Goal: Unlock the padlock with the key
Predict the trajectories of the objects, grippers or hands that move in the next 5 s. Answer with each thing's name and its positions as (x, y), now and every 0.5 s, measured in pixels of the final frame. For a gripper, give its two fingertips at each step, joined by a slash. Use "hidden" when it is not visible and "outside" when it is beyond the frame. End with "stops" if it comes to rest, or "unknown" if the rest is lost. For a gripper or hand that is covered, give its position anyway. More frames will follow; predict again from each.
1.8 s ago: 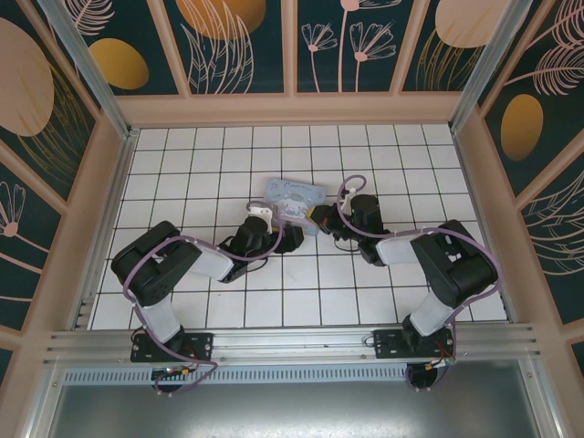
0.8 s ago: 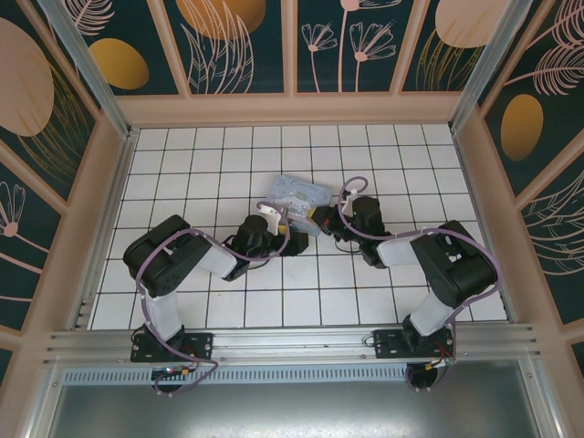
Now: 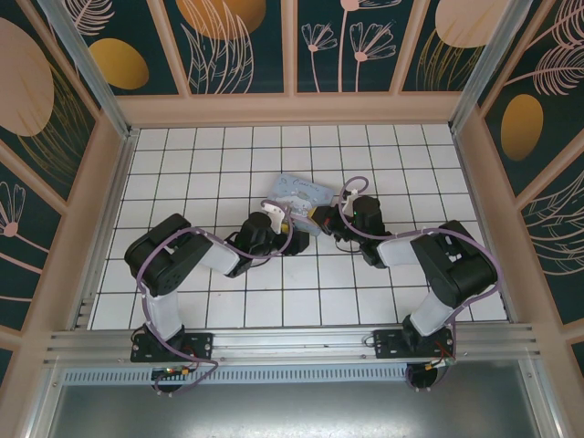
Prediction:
robot's left gripper: (291, 228)/(309, 235) (293, 232)/(310, 238) (294, 234)/(310, 237) (295, 234)/(309, 235) (293, 232)/(304, 232) (293, 233)/(299, 232) (294, 234)/(297, 234) (292, 232)/(299, 231) stops

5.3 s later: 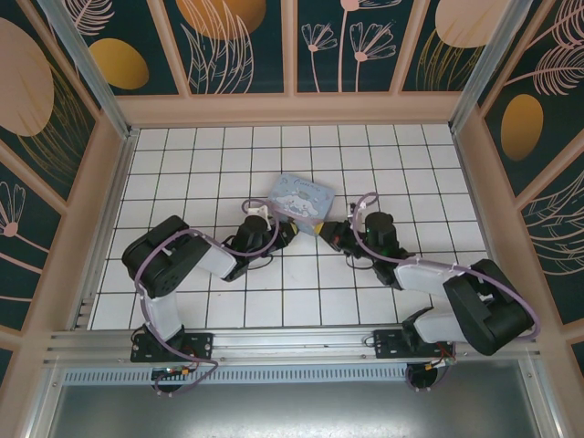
light blue cartoon tin box: (300, 204) (296, 211) (294, 216) (292, 216) (292, 216) stops
small blue padlock: (292, 226) (289, 233) (290, 240) (292, 239) (293, 238) (293, 236) (293, 236) (294, 235) (294, 235) (293, 234) (292, 230)
robot's left gripper: (292, 228)/(294, 228) (285, 235)/(287, 234) (289, 242)/(290, 241) (290, 241)/(291, 241) (291, 238)/(292, 237) (291, 237)/(292, 236) (291, 237)/(292, 236) (291, 236)/(292, 235) (291, 236)/(292, 235) (291, 234)/(292, 233) (291, 230)/(292, 229)
robot's right gripper: (316, 228)/(316, 228) (302, 255)/(302, 255) (308, 247)/(308, 247) (307, 245)/(307, 245) (307, 250)/(307, 250) (305, 248)/(305, 248) (304, 246)/(304, 246) (303, 243)/(303, 243) (303, 243)/(303, 243) (303, 241)/(303, 241) (303, 235)/(303, 235)

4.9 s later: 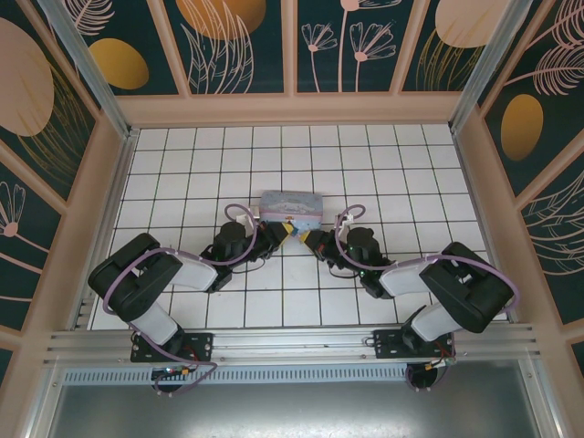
light blue cartoon tin box: (291, 212) (290, 211) (289, 210) (287, 209) (287, 209) (285, 209) (280, 206) (278, 203) (277, 202) (283, 206) (289, 211)
small blue padlock: (292, 230) (291, 230) (290, 228) (289, 226) (289, 225) (288, 224) (284, 220) (283, 218) (283, 217) (290, 224) (294, 234)
small silver key: (299, 237) (299, 236) (297, 235) (296, 232) (296, 231) (296, 229) (292, 224) (290, 221) (290, 221) (296, 230) (298, 240)
robot's left gripper: (291, 230)/(292, 229) (290, 231)/(291, 230) (287, 229)/(288, 228) (287, 227)/(288, 226) (287, 226)/(287, 225) (287, 226)/(288, 225) (284, 222)/(284, 221) (281, 218)/(282, 217) (280, 218)/(280, 217) (288, 224)/(288, 223) (291, 234)/(292, 233)
robot's right gripper: (303, 236)/(303, 236) (303, 235)/(303, 235) (298, 234)/(299, 234) (299, 230)/(300, 231) (299, 228)/(299, 228) (298, 227)/(298, 227) (292, 222)/(292, 222) (290, 217)/(290, 217) (288, 216)/(288, 216) (293, 215)/(297, 224) (305, 215)/(314, 225)

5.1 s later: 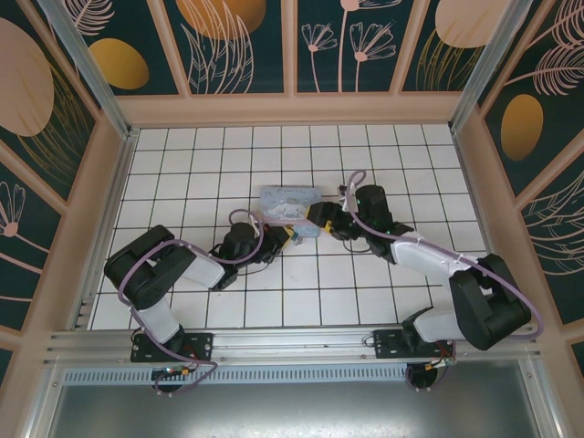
robot's right gripper: (306, 214)/(317, 222) (302, 238)/(314, 235) (314, 245)/(325, 240) (304, 245)/(317, 238) (300, 242)/(312, 235) (302, 237)/(307, 234) (302, 236)/(304, 235) (304, 234)/(314, 228) (306, 239)/(317, 233) (304, 245)/(314, 239) (302, 242)/(309, 237)

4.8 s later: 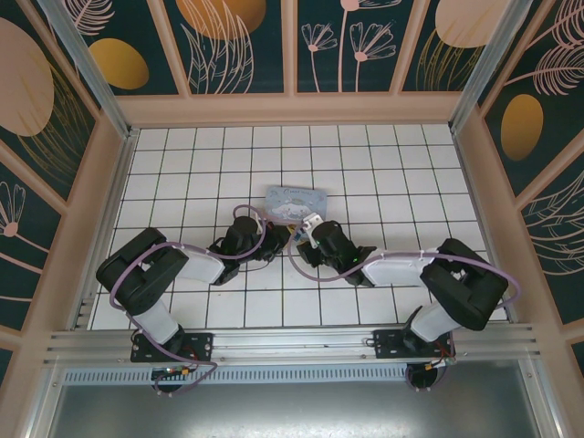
robot's right gripper: (302, 243)/(312, 237) (303, 238)/(304, 237) (302, 240)/(302, 240) (301, 240)/(301, 240) (298, 236)/(304, 235) (309, 235)/(319, 232) (300, 244)/(312, 238) (299, 241)/(310, 235) (297, 237)/(300, 235) (295, 239)/(296, 238) (297, 236)/(310, 232)

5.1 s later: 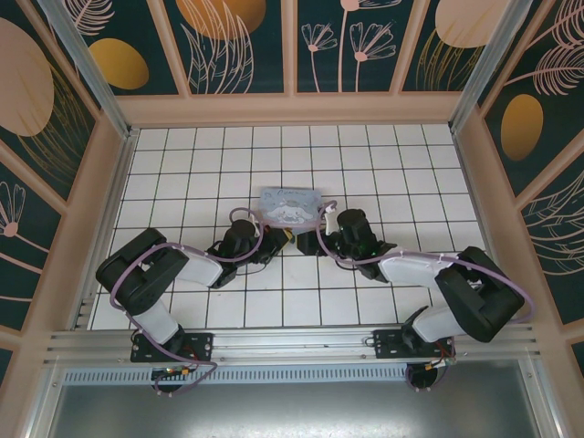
light blue cartoon tin box: (290, 214) (287, 215) (284, 208) (282, 206) (282, 205) (282, 205) (283, 204) (284, 205) (284, 205) (286, 205) (289, 204)
small silver key: hidden hidden (300, 246) (297, 243) (295, 243) hidden hidden (294, 248) (291, 248) (286, 247) (287, 243)
robot's left gripper: (289, 238)/(290, 237) (287, 241)/(289, 239) (278, 238)/(291, 229) (258, 225)/(277, 211) (252, 212)/(274, 199) (250, 214)/(272, 202) (250, 216)/(273, 203) (243, 209)/(269, 199) (236, 216)/(265, 209) (241, 217)/(269, 211) (243, 217)/(271, 210)
robot's right gripper: (297, 237)/(310, 233) (294, 238)/(306, 237) (297, 225)/(309, 225) (302, 223)/(311, 222) (296, 232)/(305, 231) (291, 234)/(299, 233) (290, 235)/(293, 235) stops

